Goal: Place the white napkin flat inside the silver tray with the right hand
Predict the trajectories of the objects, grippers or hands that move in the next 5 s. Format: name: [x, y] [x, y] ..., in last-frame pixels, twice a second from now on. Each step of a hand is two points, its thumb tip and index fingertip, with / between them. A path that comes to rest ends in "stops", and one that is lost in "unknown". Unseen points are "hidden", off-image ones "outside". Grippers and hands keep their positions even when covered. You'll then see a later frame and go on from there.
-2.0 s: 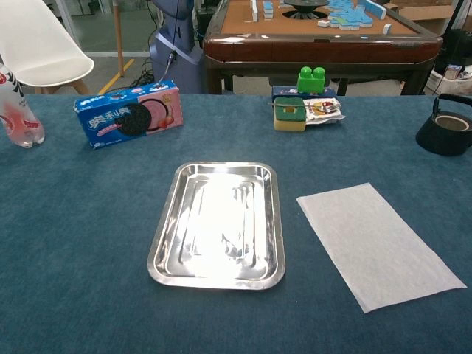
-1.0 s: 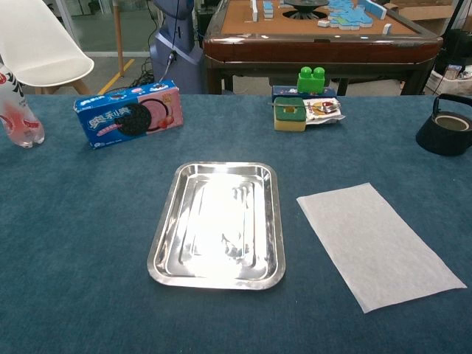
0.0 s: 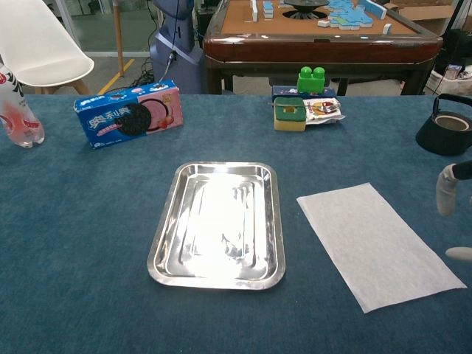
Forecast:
white napkin: [376, 247] [376, 247] [376, 247] [376, 247] [376, 247] [375, 245] [371, 238] [366, 226] [363, 221] [365, 206] [353, 192]
five-fingered robot hand: [447, 253]/[446, 214] [428, 282]/[423, 242] [414, 301]/[407, 262] [402, 307]/[395, 269] [395, 310]/[388, 274] [389, 306]/[384, 269] [384, 295]/[381, 265] [378, 272]/[379, 261] [378, 256]/[378, 251] [372, 212]/[375, 209] [341, 181]/[344, 177]

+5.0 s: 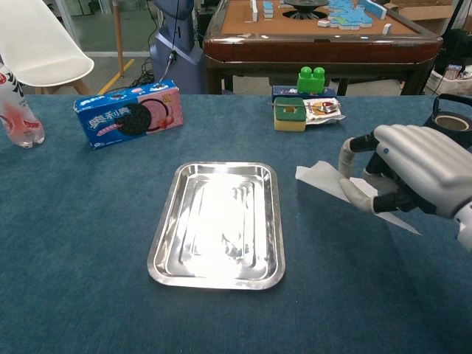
white napkin: [353, 192] [298, 177] [249, 174] [223, 189] [218, 182] [218, 190] [207, 204] [205, 218] stops
five-fingered robot hand: [341, 181]/[344, 177] [284, 163]/[286, 159] [236, 160]/[239, 157] [212, 174]/[217, 171] [205, 163]/[209, 161] [205, 167]/[209, 166] [193, 209]/[197, 159] [205, 202]/[201, 158] [235, 172]/[221, 182] [242, 180]/[230, 195] [240, 183]/[228, 198]

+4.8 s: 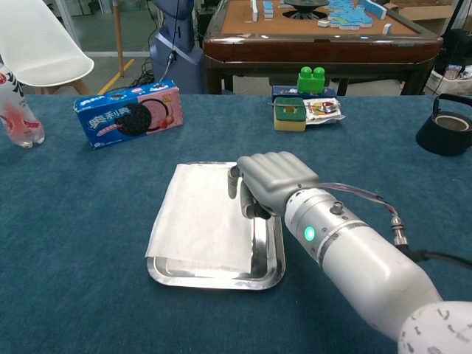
white napkin: [205, 218] [205, 218] [206, 219] [206, 222] [209, 224] [214, 225] [218, 226] stops
five-fingered robot hand: [244, 182]/[232, 198] [233, 185]/[221, 199] [229, 193]/[218, 207] [229, 201]/[218, 214] [234, 204]/[223, 217] [239, 205]/[227, 220] [242, 206]/[230, 221] [246, 194]/[232, 208] [257, 184]/[242, 200] [297, 209]/[288, 183] [411, 215]/[390, 167]

